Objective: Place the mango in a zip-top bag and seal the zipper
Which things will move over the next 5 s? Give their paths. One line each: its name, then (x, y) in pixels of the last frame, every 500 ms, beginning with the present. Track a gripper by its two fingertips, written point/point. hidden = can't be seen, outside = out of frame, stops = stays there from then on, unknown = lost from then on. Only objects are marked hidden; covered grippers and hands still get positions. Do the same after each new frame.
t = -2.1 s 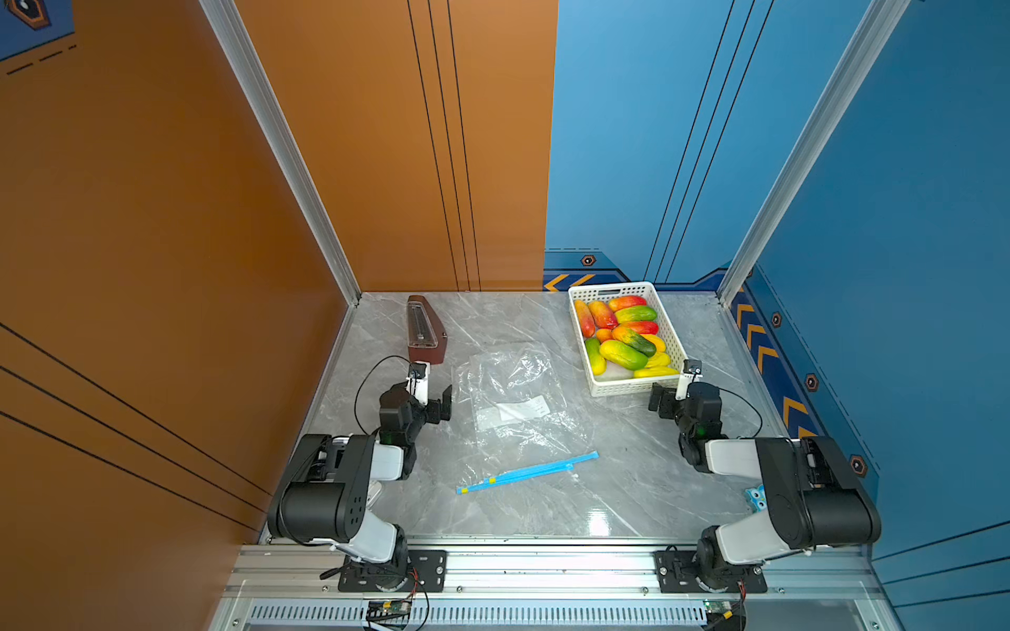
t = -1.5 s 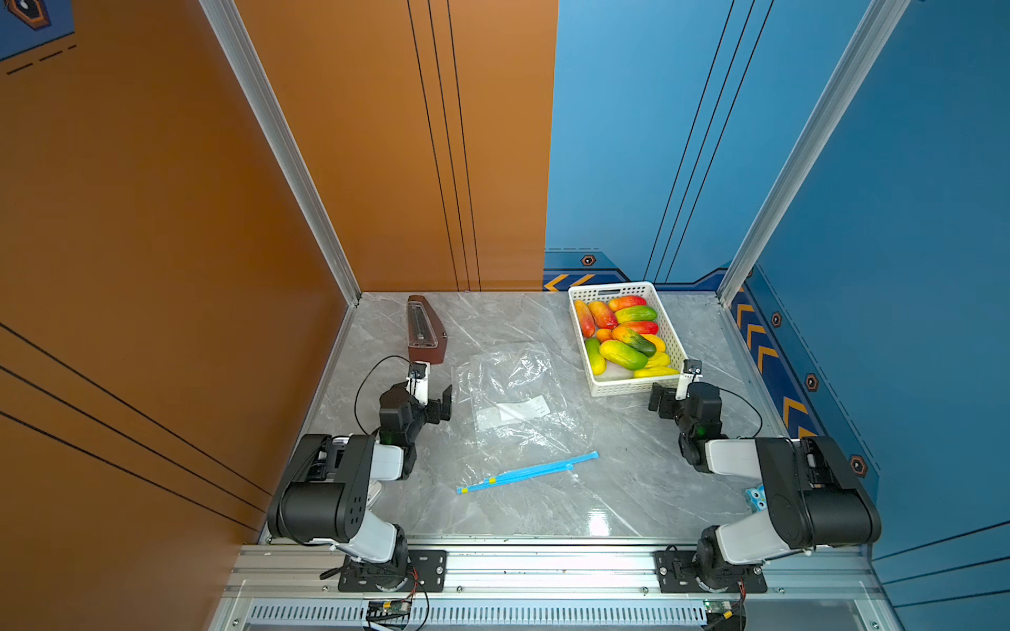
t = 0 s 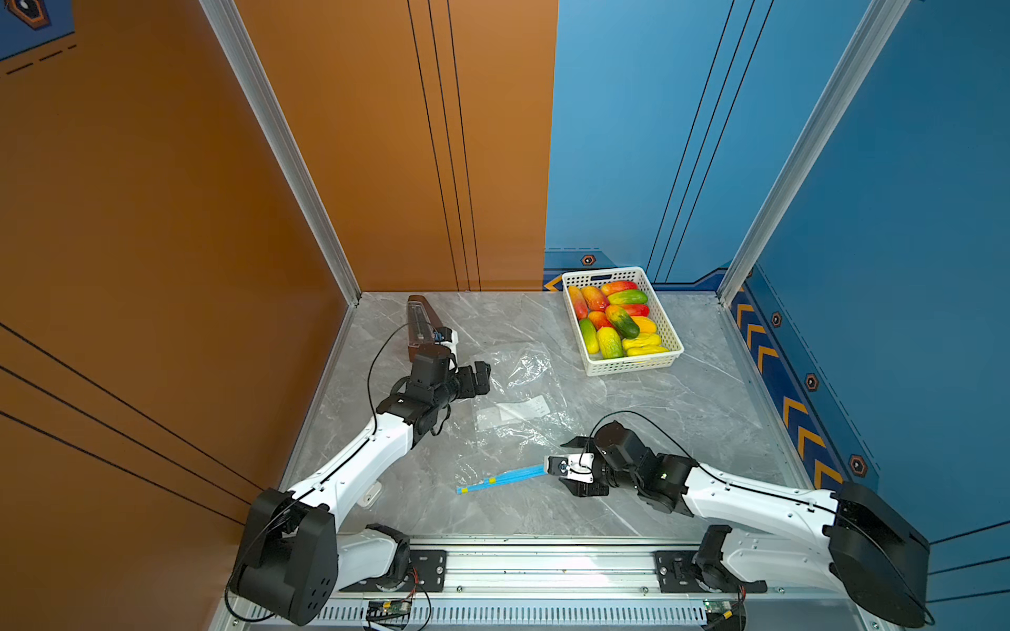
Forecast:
clear zip-top bag with blue zipper: (518, 410) (518, 410) (518, 402) (519, 394) (516, 390) (515, 386) (517, 381) (519, 376) stops
robot's left gripper: (453, 371)/(489, 368) (451, 376)/(487, 376) (451, 376)/(487, 377) (451, 382)/(488, 387) (500, 376)/(530, 403) (510, 386)/(532, 417) (518, 383)/(521, 386) (503, 374)/(504, 374) stops
robot's right gripper: (561, 479)/(562, 448) (556, 467)/(556, 444) (554, 455)/(554, 440) (551, 435)/(551, 434) (551, 397)/(551, 397) (547, 388)/(547, 388) (545, 393)/(546, 392) (549, 378)/(565, 354) (610, 318)/(637, 323) (599, 338)/(623, 340) (596, 335)/(616, 336)

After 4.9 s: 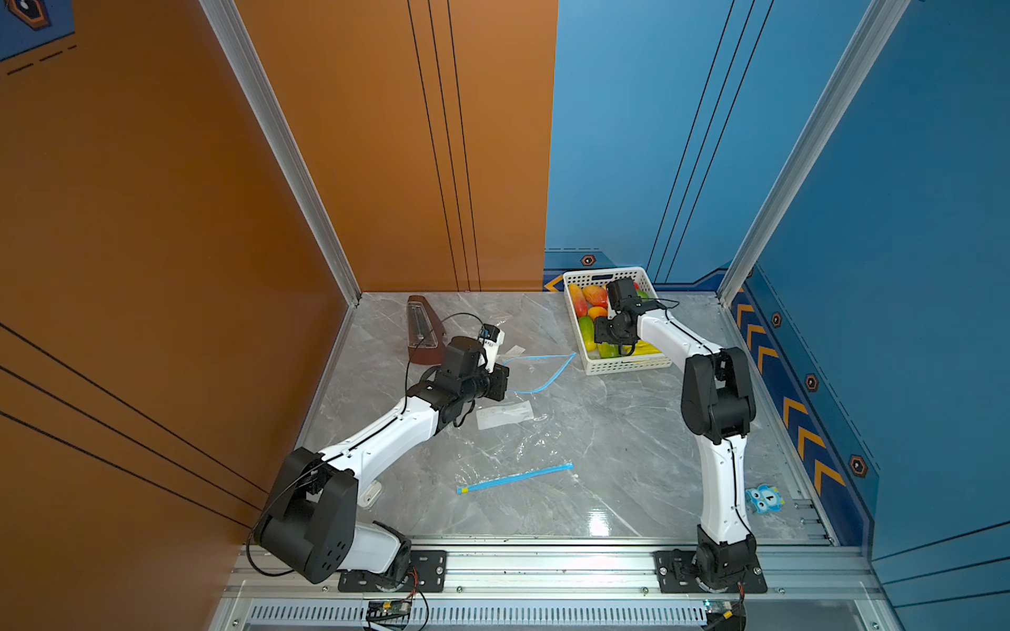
clear zip-top bag with blue zipper: (522, 374) (522, 372) (521, 319) (520, 318) (518, 316) (517, 316) (520, 321) (521, 322) (520, 322) stops
yellow-green mango: (608, 342) (609, 339) (590, 292) (567, 293) (538, 306) (507, 345) stops
green and orange mango: hidden hidden hidden hidden hidden (620, 322) (620, 324) (620, 327) (611, 311) (554, 272) (534, 295)
robot's left gripper: (508, 370)/(508, 371) (509, 370)/(510, 370) (533, 314)/(533, 314) (535, 321)/(535, 321) (520, 294)/(520, 294) (512, 295)/(512, 295) (516, 305)/(517, 305) stops
robot's right gripper: (597, 335)/(617, 336) (599, 325)/(619, 326) (586, 282)/(601, 281) (559, 281)/(575, 275) (541, 284)/(564, 274) (609, 267)/(638, 271) (608, 314)/(634, 317) (613, 319)/(629, 319) (616, 286)/(632, 288) (535, 255)/(551, 249) (516, 270)/(545, 256)

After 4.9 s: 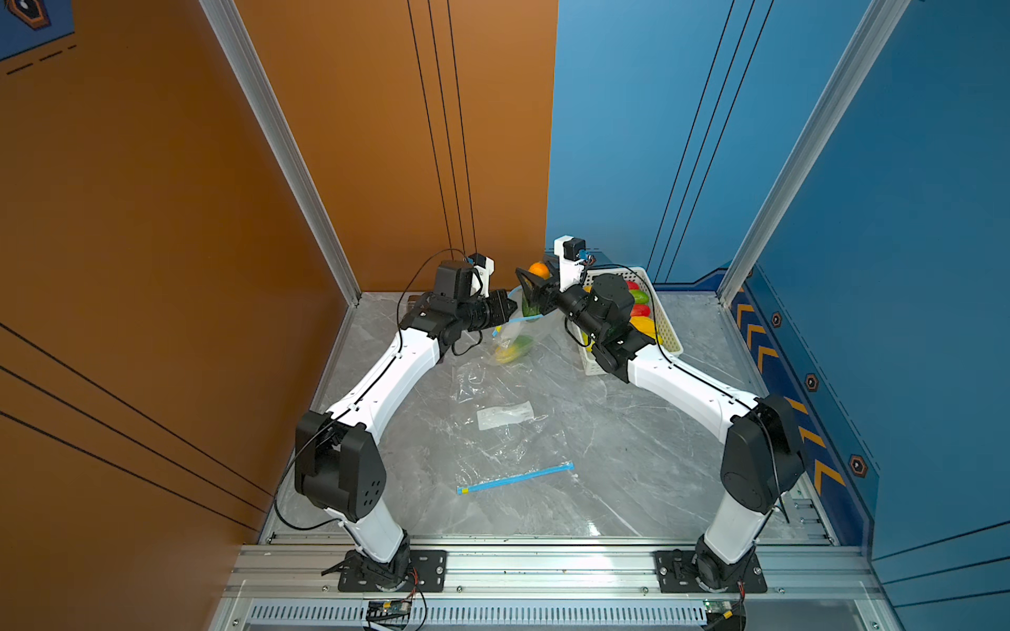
green and orange mango: (535, 289) (529, 333) stops
red and yellow mango: hidden (603, 327) (604, 328) (604, 328) (606, 322) (555, 261) (519, 279) (515, 342) (507, 351) stops
robot's right gripper: (518, 269)/(543, 258) (594, 254)/(621, 255) (602, 323)/(619, 324) (594, 320)/(612, 320) (595, 322)/(610, 323) (555, 234)/(571, 230) (513, 276)/(528, 270) (544, 261)/(570, 254) (616, 321)/(639, 330) (620, 316)/(643, 328) (621, 315)/(635, 325)

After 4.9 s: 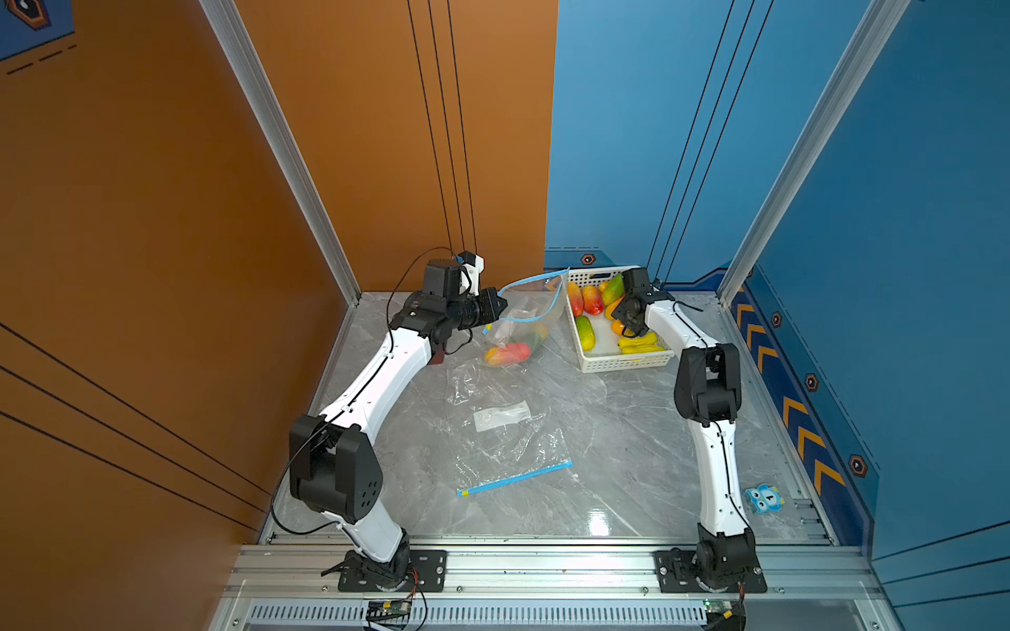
golden-orange mango: (623, 322) (626, 310) (589, 281) (537, 267) (526, 304) (528, 327) stops
red and orange mango: hidden (631, 322) hidden hidden hidden (630, 322) (630, 322) (630, 322) (594, 289) (543, 260) (511, 292)
robot's right gripper: (621, 315)/(637, 326) (619, 302)/(633, 311) (606, 272)/(618, 280) (531, 268)/(544, 266) (517, 289)/(542, 280) (619, 270)/(644, 278) (622, 312)/(642, 319) (626, 318)/(639, 323) (614, 265)/(629, 270) (522, 276)/(534, 275) (502, 283)/(518, 278)

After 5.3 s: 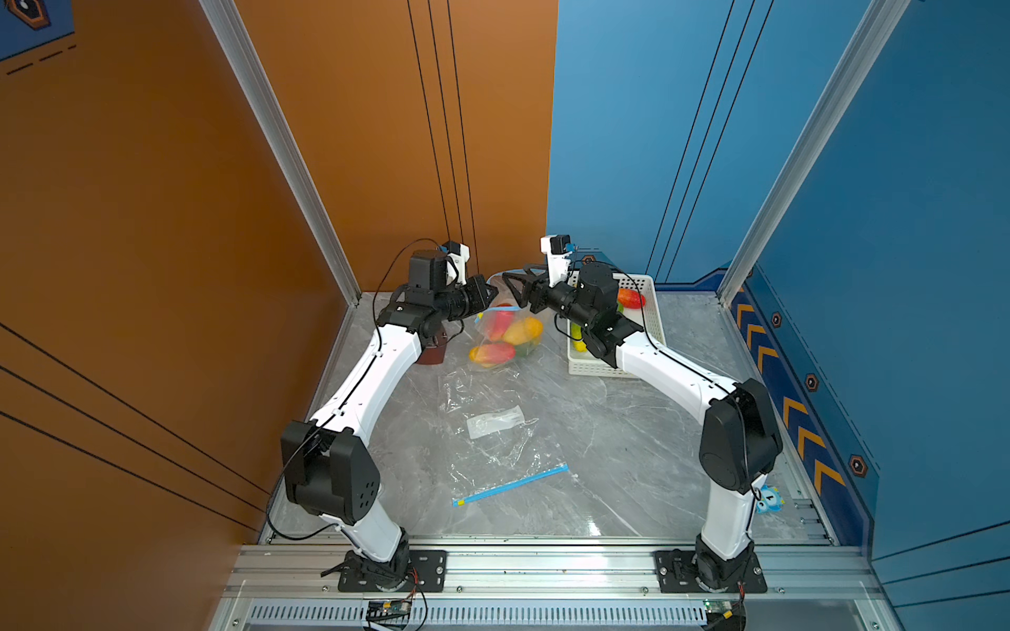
red and orange mango: (499, 325) (496, 342) stops
yellow mango: hidden (628, 344) (629, 345) (630, 347) (630, 349) (631, 351) (633, 352) (612, 310) (556, 256) (516, 288) (519, 342)
robot's right gripper: (504, 275)/(524, 267) (605, 269)/(633, 274) (611, 347)/(644, 344) (608, 344)/(633, 341) (616, 319)/(636, 318) (613, 337)/(639, 333) (617, 352)/(637, 349) (621, 323)/(637, 322) (531, 229)/(547, 226) (497, 259)/(511, 255) (529, 261)/(558, 244)

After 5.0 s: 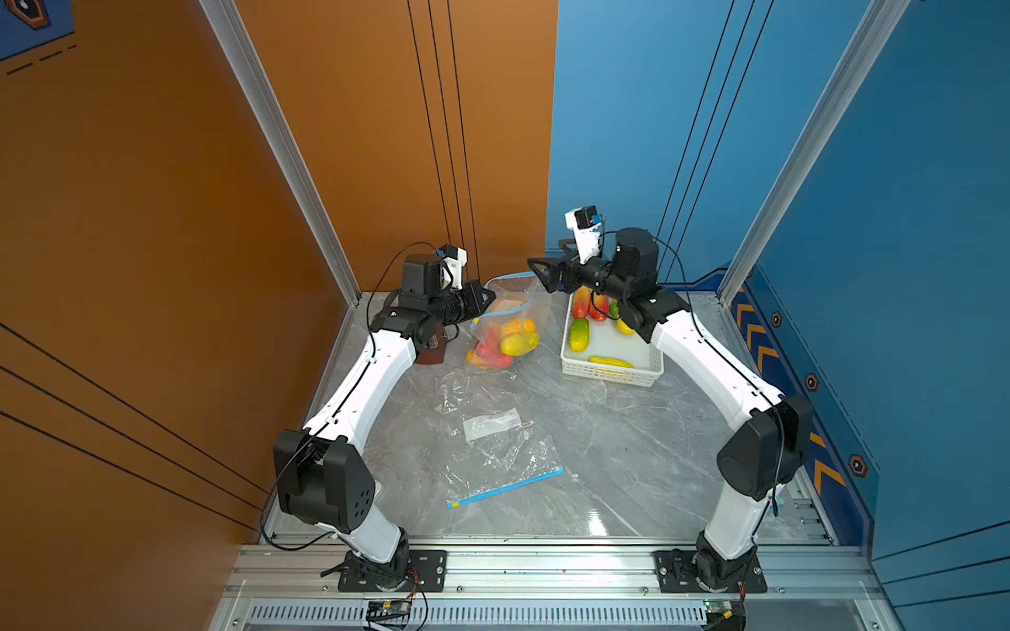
clear zip-top bag with blue zipper: (507, 323) (514, 335) (522, 344) (528, 339) (532, 338) (534, 337) (533, 340) (528, 348) stops
clear zip-top bag with white label: (496, 434) (495, 445) (496, 450) stops
yellow-green mango: (484, 357) (486, 363) (494, 367) (499, 367) (506, 366) (507, 366) hidden hidden hidden (511, 372) (511, 372)
red and yellow mango: (491, 358) (495, 366) (502, 370) (509, 369) stops
golden-orange mango: (516, 330) (522, 338) (532, 343) stops
red and orange mango: (491, 344) (499, 349) (510, 353) (516, 351) (521, 349) (523, 351) (523, 353) stops
yellow mango: (519, 342) (527, 352) (538, 358) (543, 353) stops
robot's left gripper: (495, 295)/(495, 295) (526, 311)/(526, 311) (518, 308)/(530, 314) (487, 320)/(509, 344) (502, 342)/(523, 376) (529, 334)/(531, 338) stops
robot's right gripper: (529, 261)/(558, 244) (550, 327)/(557, 288) (556, 319)/(557, 308) (570, 293)/(571, 293) (572, 294)/(572, 294) (572, 296)/(573, 295) (584, 309)/(593, 285) (539, 341)/(536, 316) (531, 340)/(527, 317) (533, 334)/(533, 328) (535, 343)/(532, 320)

